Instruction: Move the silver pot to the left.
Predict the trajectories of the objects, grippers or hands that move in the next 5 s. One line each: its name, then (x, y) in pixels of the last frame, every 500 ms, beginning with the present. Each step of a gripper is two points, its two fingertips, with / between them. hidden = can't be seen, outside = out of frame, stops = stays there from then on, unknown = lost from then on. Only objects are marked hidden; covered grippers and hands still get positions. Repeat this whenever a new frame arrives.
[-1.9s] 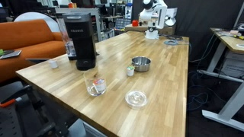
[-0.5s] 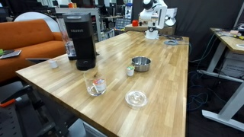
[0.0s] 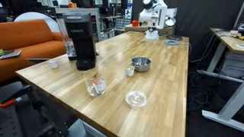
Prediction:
gripper: (125, 8)/(107, 9) (124, 8)/(107, 8) (126, 4)/(109, 4) (134, 19)/(119, 18) (141, 25)/(126, 24) (141, 25)/(126, 24) (145, 34)/(131, 31) (149, 45)/(136, 41) (153, 55)/(140, 50) stops

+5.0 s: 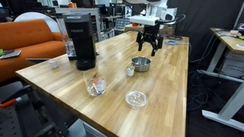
silver pot: (141, 64) (141, 64) (141, 64) (141, 65) (141, 66) (139, 66) (138, 65) (136, 61) (135, 59) (135, 56) (134, 54)
gripper: (152, 56)/(140, 52) (152, 62)/(140, 57) (149, 69)/(138, 64) (152, 74)/(141, 68) (148, 75)/(143, 73) (145, 72)/(144, 72) (144, 71)/(143, 71) (141, 68)/(140, 67) (139, 63)/(139, 63) (138, 62)/(138, 62) (136, 59)/(136, 59)

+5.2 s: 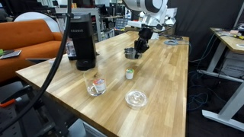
silver pot: (133, 53) (131, 51) (129, 51) (129, 52) (132, 50) (134, 54) (133, 54) (128, 55) (118, 57) (108, 59) (106, 61)
gripper: (136, 59)/(136, 59) (134, 56)/(133, 56) (132, 57)/(132, 56) (131, 57)/(131, 57) (130, 56)/(130, 55) (131, 59)/(131, 58) (131, 59)/(131, 59) (124, 61)/(125, 60) (112, 60)/(112, 60) (100, 63)/(101, 63) (95, 63)/(99, 61)

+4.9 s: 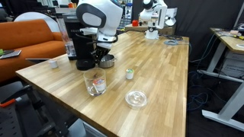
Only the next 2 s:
gripper: (96, 63)/(99, 62) (95, 63)/(100, 61) (102, 58)/(112, 52) (102, 50)/(111, 44) (97, 45)/(107, 39)

